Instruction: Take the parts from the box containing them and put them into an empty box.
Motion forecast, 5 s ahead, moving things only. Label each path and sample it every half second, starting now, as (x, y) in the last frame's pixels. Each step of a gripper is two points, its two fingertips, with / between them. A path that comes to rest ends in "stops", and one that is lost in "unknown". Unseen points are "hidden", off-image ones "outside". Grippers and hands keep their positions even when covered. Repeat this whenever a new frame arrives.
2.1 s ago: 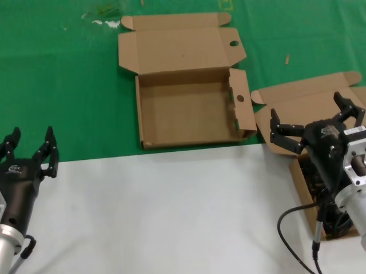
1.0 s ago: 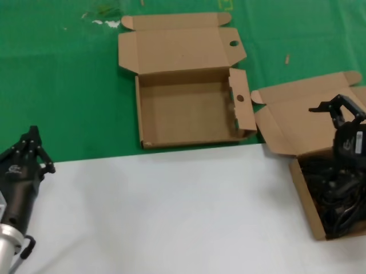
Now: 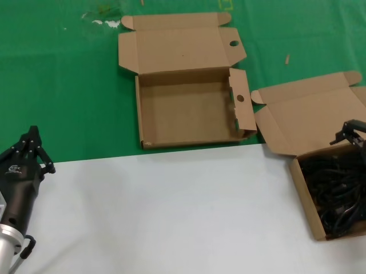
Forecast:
coiled black power cable: (350, 211) (350, 211) (350, 211) (350, 212) (351, 210) (334, 178) (280, 123) (225, 99) (189, 101) (182, 106) (182, 108)
robot's right gripper: (363, 202)/(336, 148) (365, 212)/(341, 162) (362, 222)/(344, 185) (345, 221)/(337, 207) (341, 221)/(338, 215) (340, 189)/(338, 185) (278, 114)/(277, 110) (205, 86)/(204, 82) (174, 85)/(174, 81) (172, 93)/(171, 84) (170, 99)/(175, 67)

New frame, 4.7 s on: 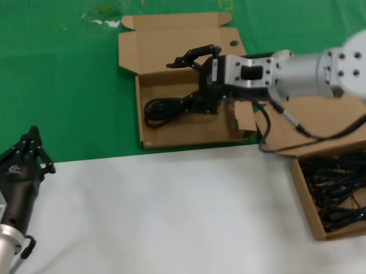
robot's left gripper: (31, 127)/(35, 127) (30, 127)/(35, 127) (23, 128)/(42, 128) (13, 130)/(50, 130) (1, 135)/(59, 134) outside/(62, 136) stops
robot's right gripper: (170, 95)/(171, 76) (170, 104)/(178, 61) (166, 106)/(188, 49) (173, 100)/(210, 48) (195, 97)/(244, 56) (230, 102)/(285, 77) (267, 117)/(325, 105) (270, 118)/(328, 107) stops

